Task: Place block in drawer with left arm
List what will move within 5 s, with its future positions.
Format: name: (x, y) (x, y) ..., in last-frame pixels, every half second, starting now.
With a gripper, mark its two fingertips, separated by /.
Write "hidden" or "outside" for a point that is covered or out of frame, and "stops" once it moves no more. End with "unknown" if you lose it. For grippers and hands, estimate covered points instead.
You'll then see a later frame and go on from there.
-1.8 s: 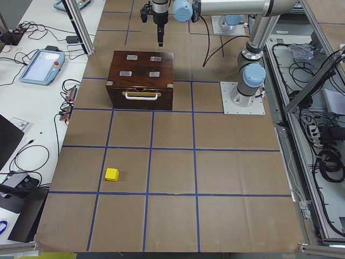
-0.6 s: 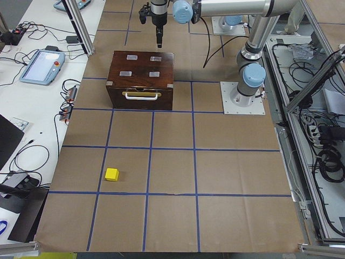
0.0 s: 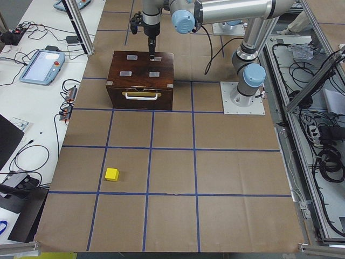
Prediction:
robot's left gripper: (152, 60)/(153, 48) (148, 81)/(149, 67) (142, 95)/(143, 79) (140, 103)/(140, 87) (141, 106)/(142, 90) (141, 109)/(141, 93) (141, 111)/(142, 95) stops

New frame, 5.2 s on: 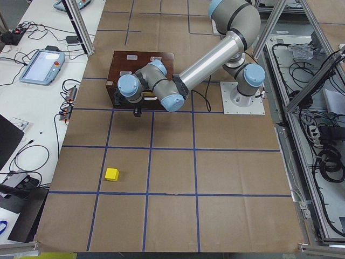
wooden drawer with white handle: (141, 85) (141, 85) (141, 88) (140, 91) (140, 94) (140, 95) (140, 97) (140, 99) (139, 102) (139, 104) (139, 105)
robot's left gripper: (140, 113)/(141, 97) (141, 114)/(142, 99) (141, 118)/(142, 103) (142, 122)/(143, 107) (142, 124)/(142, 109) (142, 127)/(143, 112) (141, 129)/(142, 113) (141, 132)/(143, 116) (141, 135)/(143, 119) (141, 138)/(143, 122) (137, 137)/(139, 121)

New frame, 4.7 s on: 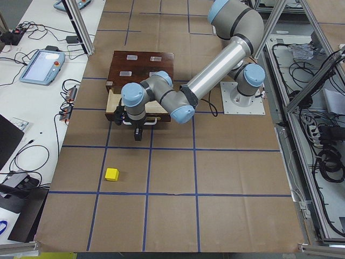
yellow block: (112, 174) (112, 174) (112, 174) (112, 174) (112, 174) (112, 174) (112, 174) (112, 174) (112, 174) (113, 170) (117, 159)
robot's left gripper: (140, 138)/(142, 122) (133, 136)/(136, 120) (125, 146)/(127, 129) (111, 163)/(116, 144) (106, 179)/(110, 160) (107, 179)/(111, 161) (111, 179)/(114, 162) (113, 181)/(116, 164) (114, 180)/(117, 169) (114, 180)/(116, 170) (114, 173)/(116, 162)

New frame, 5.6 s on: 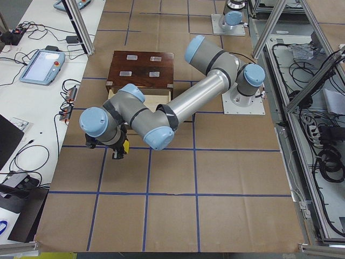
yellow block: (122, 147) (134, 119) (138, 103) (139, 102) (141, 104) stops
robot's left gripper: (125, 153)/(126, 141) (139, 127)/(139, 116) (141, 106)/(141, 96) (143, 109)/(142, 100) (144, 111)/(144, 102) (141, 108)/(141, 96) (140, 103)/(141, 90) (147, 80)/(149, 68) (152, 55)/(153, 43) (156, 43)/(157, 31) (160, 42)/(160, 31)

